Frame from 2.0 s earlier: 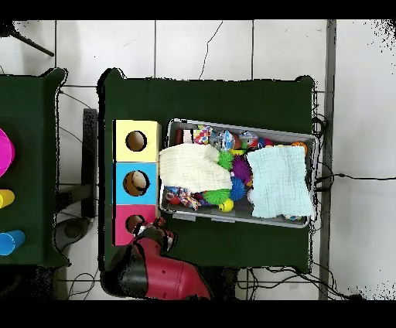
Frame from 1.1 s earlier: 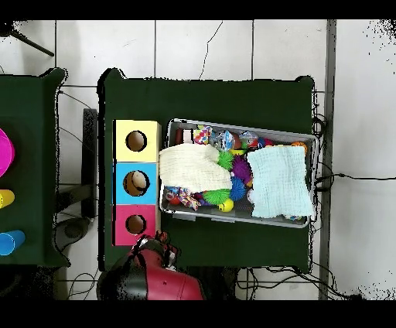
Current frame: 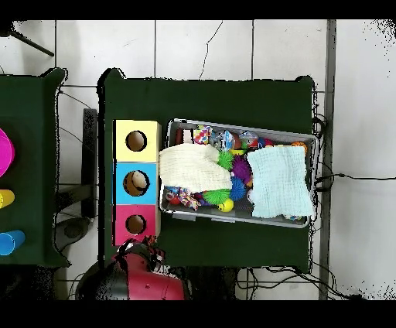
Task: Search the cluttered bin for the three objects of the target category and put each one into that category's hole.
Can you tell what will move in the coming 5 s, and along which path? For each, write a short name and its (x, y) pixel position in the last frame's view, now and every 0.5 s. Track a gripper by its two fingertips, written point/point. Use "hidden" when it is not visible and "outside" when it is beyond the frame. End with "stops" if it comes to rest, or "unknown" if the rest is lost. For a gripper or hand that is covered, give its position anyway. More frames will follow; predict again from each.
small brown toy: (150, 241) (143, 241) (143, 238) (142, 236) (138, 232) (133, 227) (136, 223) stops
gripper: (153, 241)/(153, 241) (148, 241)/(148, 241) (149, 235)/(149, 235) (149, 232)/(149, 232) (141, 232)/(141, 232) (133, 227)/(133, 227) (142, 222)/(142, 222) (145, 220)/(145, 220) (136, 217)/(145, 221) (136, 217)/(145, 222) (144, 220)/(144, 220)

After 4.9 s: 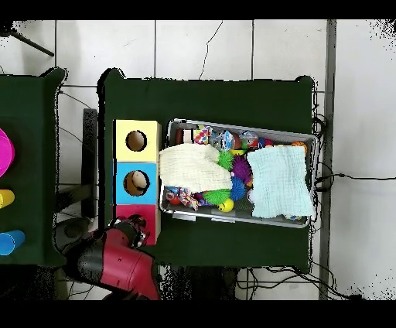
gripper: (144, 219)/(144, 219) (144, 223)/(144, 223) (139, 217)/(150, 224) (140, 217)/(151, 223) (141, 212)/(152, 218) (160, 193)/(171, 201) (190, 182)/(201, 191) (203, 180)/(214, 188) (211, 175)/(223, 180) (222, 164)/(234, 168) (234, 150)/(246, 155)

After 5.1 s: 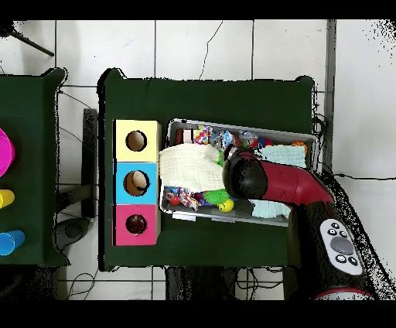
gripper: (236, 148)/(248, 152) (249, 134)/(261, 139) (251, 130)/(263, 133) (248, 133)/(259, 137) (249, 133)/(260, 136) (249, 133)/(260, 136) (251, 133)/(262, 137) (258, 136)/(269, 141) (255, 140)/(266, 144) (245, 140)/(256, 144) (250, 141)/(260, 145)

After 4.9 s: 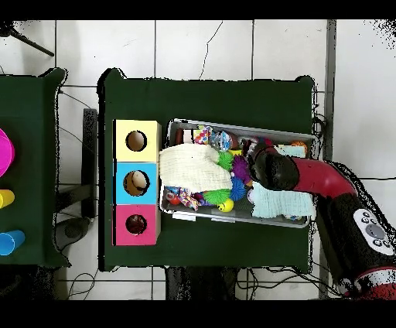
light blue cloth: (280, 181) (280, 181) (280, 181) (280, 181) (280, 181) (280, 181) (280, 181) (281, 182) (282, 182) (283, 184) (287, 187)
gripper: (247, 142)/(257, 146) (253, 140)/(263, 144) (246, 139)/(257, 144) (235, 136)/(245, 140) (233, 132)/(244, 136) (238, 132)/(249, 135) (242, 140)/(254, 143) (246, 151)/(257, 154) (248, 155)/(259, 158) (256, 163)/(267, 166) (268, 170)/(280, 172)

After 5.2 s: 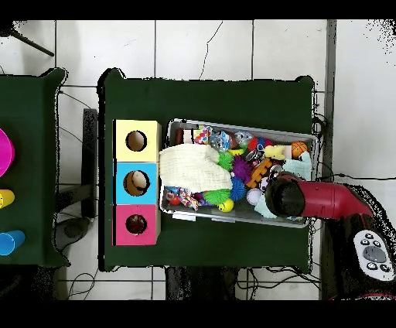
gripper: (281, 175)/(293, 178) (287, 175)/(299, 178) (282, 165)/(293, 170) (269, 153)/(280, 157) (260, 143)/(271, 146) (257, 139)/(269, 142) (259, 142)/(271, 145) (262, 152)/(274, 155) (268, 163)/(279, 165) (273, 158)/(284, 160) (280, 154)/(291, 158)

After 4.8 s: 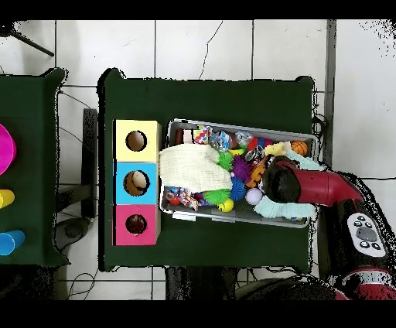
gripper: (276, 155)/(288, 158) (283, 154)/(295, 157) (283, 153)/(294, 156) (280, 153)/(291, 156) (280, 150)/(291, 155) (258, 142)/(270, 145) (238, 134)/(251, 137) (249, 139)/(261, 142) (263, 145)/(276, 149) (268, 139)/(279, 142) (268, 142)/(280, 146)

